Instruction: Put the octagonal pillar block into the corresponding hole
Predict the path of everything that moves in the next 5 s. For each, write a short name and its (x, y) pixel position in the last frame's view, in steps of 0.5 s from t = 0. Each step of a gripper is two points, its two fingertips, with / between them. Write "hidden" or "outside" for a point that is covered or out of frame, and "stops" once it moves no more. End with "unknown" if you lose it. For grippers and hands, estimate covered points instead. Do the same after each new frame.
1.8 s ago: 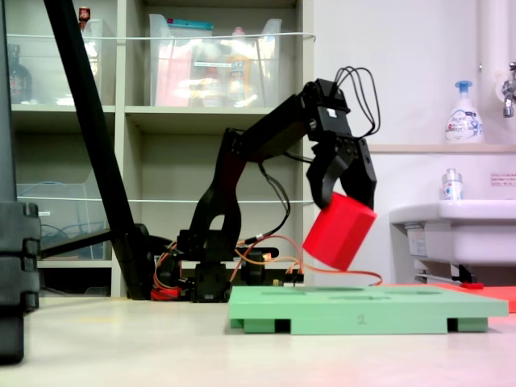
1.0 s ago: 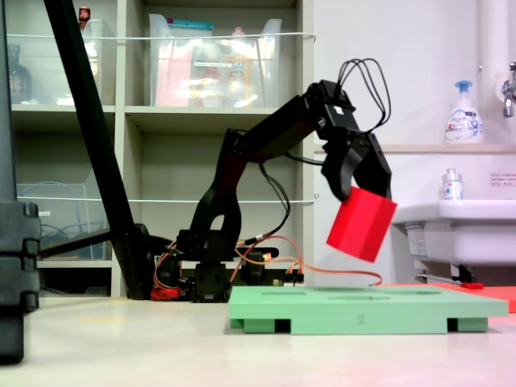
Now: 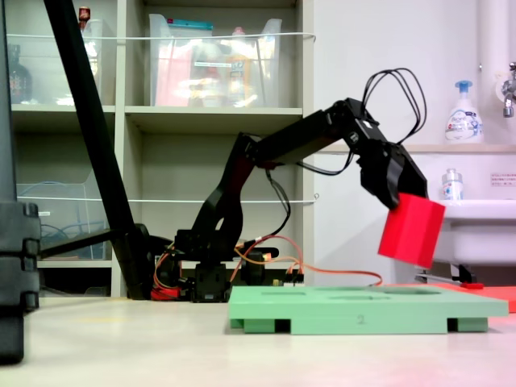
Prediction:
red octagonal block: (411, 231) (412, 239) (409, 243) (409, 246) (413, 251) (416, 256) (422, 257) (422, 269) stops
gripper: (344, 245)/(397, 229) (347, 253)/(401, 238) (343, 256)/(398, 241) (338, 259)/(393, 245) (340, 264)/(395, 250) (347, 267)/(402, 253) (357, 275)/(412, 259) (357, 283)/(413, 269) (357, 287)/(413, 273) (359, 291)/(415, 278) (358, 294)/(414, 283)

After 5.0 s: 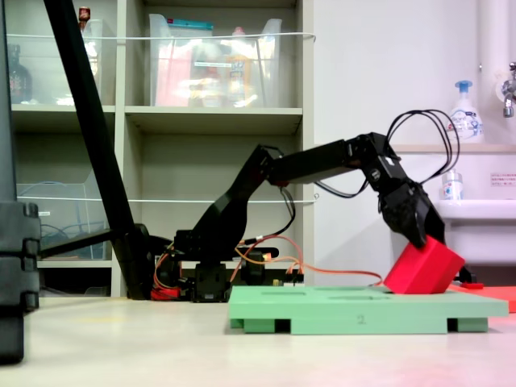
red octagonal block: (423, 272) (423, 272) (423, 272) (423, 272) (423, 272) (423, 272) (422, 272) (417, 276) (413, 286) stops
gripper: (358, 294)/(414, 283) (358, 294)/(414, 283) (358, 295)/(414, 284) (348, 295)/(409, 286) (335, 291)/(399, 286) (340, 294)/(396, 289) (339, 295)/(395, 291) (329, 290)/(362, 293) (318, 290)/(351, 292) (277, 256)/(325, 254) (234, 223)/(277, 205)

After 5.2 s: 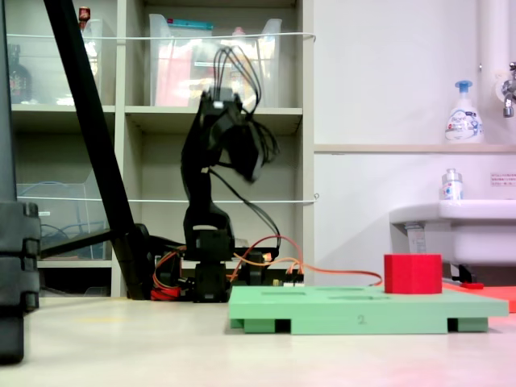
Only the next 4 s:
gripper: (214, 221)/(247, 193) (205, 295)/(212, 270) (213, 343)/(212, 315) (213, 345)/(212, 324) stops

